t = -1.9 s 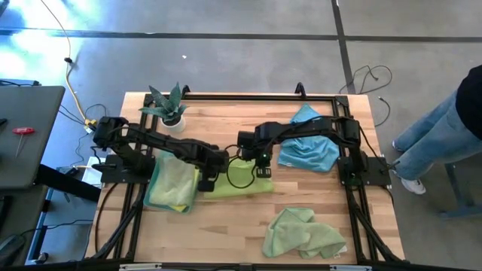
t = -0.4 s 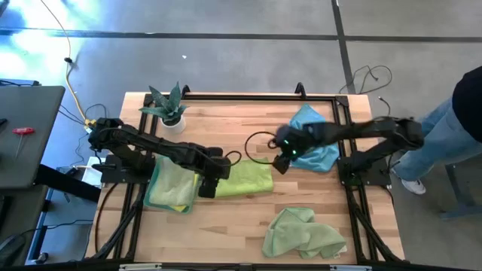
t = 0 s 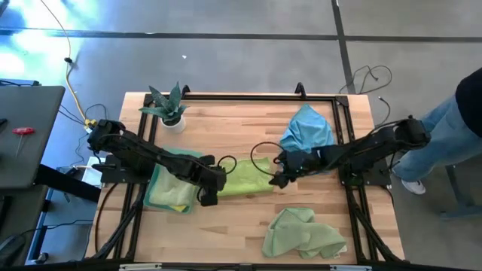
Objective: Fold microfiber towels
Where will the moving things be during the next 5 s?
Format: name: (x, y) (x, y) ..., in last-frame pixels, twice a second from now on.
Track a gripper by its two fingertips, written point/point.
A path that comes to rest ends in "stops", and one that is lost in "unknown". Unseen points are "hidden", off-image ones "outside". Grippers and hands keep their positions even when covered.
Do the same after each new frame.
robot's left gripper: (217, 180)/(218, 188) (228, 177)/(230, 185) (238, 182)/(240, 189) (252, 182)/(253, 190) (249, 182)/(251, 190) (249, 183)/(251, 190) (250, 184)/(251, 191) (250, 184)/(251, 191) (248, 182)/(250, 190) (231, 177)/(234, 185) (213, 178)/(215, 186)
robot's right gripper: (268, 182)/(273, 179) (270, 180)/(277, 178) (269, 187)/(277, 188) (269, 189)/(277, 190) (274, 194)/(282, 195) (273, 186)/(280, 188) (274, 185)/(279, 186) (277, 186)/(277, 186) (280, 184)/(280, 184) (264, 177)/(264, 177) (236, 181)/(236, 181)

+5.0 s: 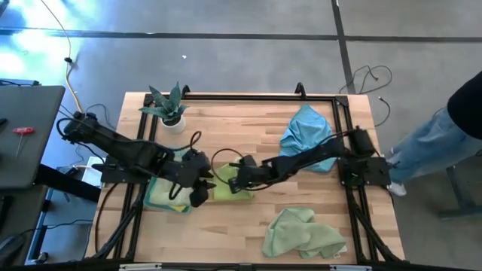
lime green towel: (233, 182) (225, 183) (221, 184) (217, 184) (215, 184) (215, 184) (215, 185) (213, 185) (213, 185) (227, 181) (242, 177)
robot's left gripper: (213, 178)/(215, 186) (196, 175)/(199, 183) (196, 176)/(198, 185) (196, 176)/(198, 185) (195, 177)/(197, 186) (195, 177)/(197, 186) (195, 177)/(197, 186) (196, 176)/(197, 186) (196, 176)/(197, 185) (197, 173)/(198, 183) (208, 166)/(210, 175)
robot's right gripper: (236, 181)/(236, 181) (217, 188)/(217, 188) (212, 187)/(212, 187) (210, 187)/(210, 187) (204, 190)/(204, 190) (200, 192)/(201, 191) (198, 196)/(204, 193) (214, 187)/(220, 179) (221, 189)/(225, 179) (239, 186)/(242, 176) (258, 171)/(261, 160)

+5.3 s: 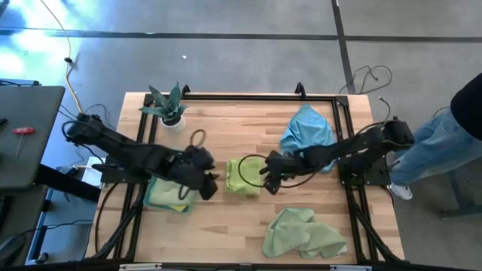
robot's left gripper: (215, 167)/(220, 175) (232, 186)/(237, 191) (225, 189)/(231, 193) (233, 192)/(238, 197) (219, 181)/(222, 188) (227, 179)/(230, 185) (227, 171)/(233, 179) (226, 157)/(234, 164) (232, 163)/(238, 171) (231, 166)/(233, 169) (232, 172)/(232, 172)
robot's right gripper: (264, 179)/(270, 171) (266, 185)/(272, 181) stops

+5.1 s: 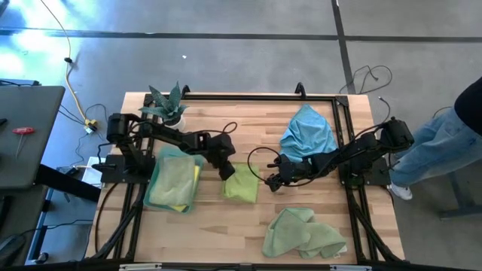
lime green towel: (241, 183) (227, 187) (194, 182) (177, 179) (173, 178) stops
robot's left gripper: (232, 173)/(232, 173) (225, 176)/(225, 177) (185, 175)/(185, 175) (165, 168)/(165, 168) (170, 166)/(172, 169) (164, 148)/(170, 154) (190, 130)/(195, 136) (209, 124)/(212, 132) (231, 142)/(233, 150) (245, 143)/(246, 152) (247, 138)/(249, 147)
robot's right gripper: (265, 183)/(271, 179) (265, 181)/(270, 176) (265, 181)/(270, 176) (265, 181)/(270, 176) (265, 181)/(270, 176) (265, 181)/(270, 176) (261, 179)/(267, 177) (259, 180)/(265, 176) (294, 168)/(304, 162) (303, 166)/(313, 164) (286, 160)/(295, 159)

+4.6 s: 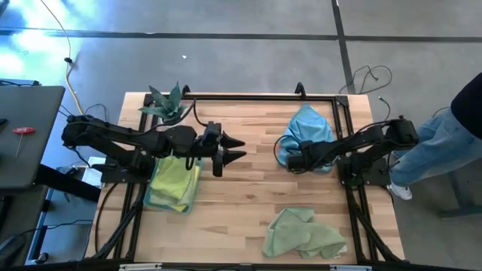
blue towel: (308, 142) (301, 139) (298, 139) (298, 139) (298, 139) (291, 145) (283, 151) stops
robot's left gripper: (246, 144)/(247, 153) (248, 138)/(249, 147) (248, 140)/(248, 150) (246, 148)/(245, 157) (246, 150)/(244, 160) (246, 150)/(244, 160) (245, 150)/(244, 160) (239, 157)/(237, 167) (240, 168)/(239, 178) (244, 171)/(244, 181) (247, 174)/(245, 184)
robot's right gripper: (300, 165)/(310, 163) (282, 159)/(291, 158) (271, 154)/(279, 152) (285, 146)/(295, 146) (287, 150)/(296, 151) (272, 160)/(281, 160) (259, 160)/(269, 157) (268, 168)/(278, 164) (276, 178)/(285, 173) (276, 179)/(284, 172) (278, 186)/(287, 179)

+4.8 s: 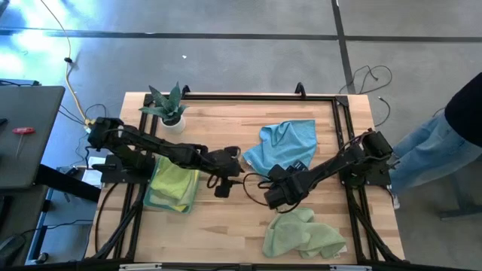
blue towel: (283, 151) (283, 151) (283, 151) (282, 157) (280, 161) (279, 162) (279, 162) (276, 165) (273, 168) stops
robot's left gripper: (244, 173)/(243, 182) (249, 175)/(247, 185) (250, 175)/(248, 185) (250, 175)/(247, 185) (253, 175)/(250, 185) (261, 172)/(258, 182) (258, 171)/(257, 180) (254, 176)/(253, 186) (251, 175)/(250, 184) (245, 178)/(245, 180) (244, 186)/(244, 186)
robot's right gripper: (277, 181)/(284, 173) (270, 184)/(279, 180) (275, 180)/(280, 177) (273, 189)/(273, 188) (269, 186)/(269, 186) (262, 179)/(262, 179) (259, 177)/(259, 177) (255, 178)/(255, 178) (256, 177)/(256, 177) (260, 179)/(260, 179) (262, 181)/(262, 181)

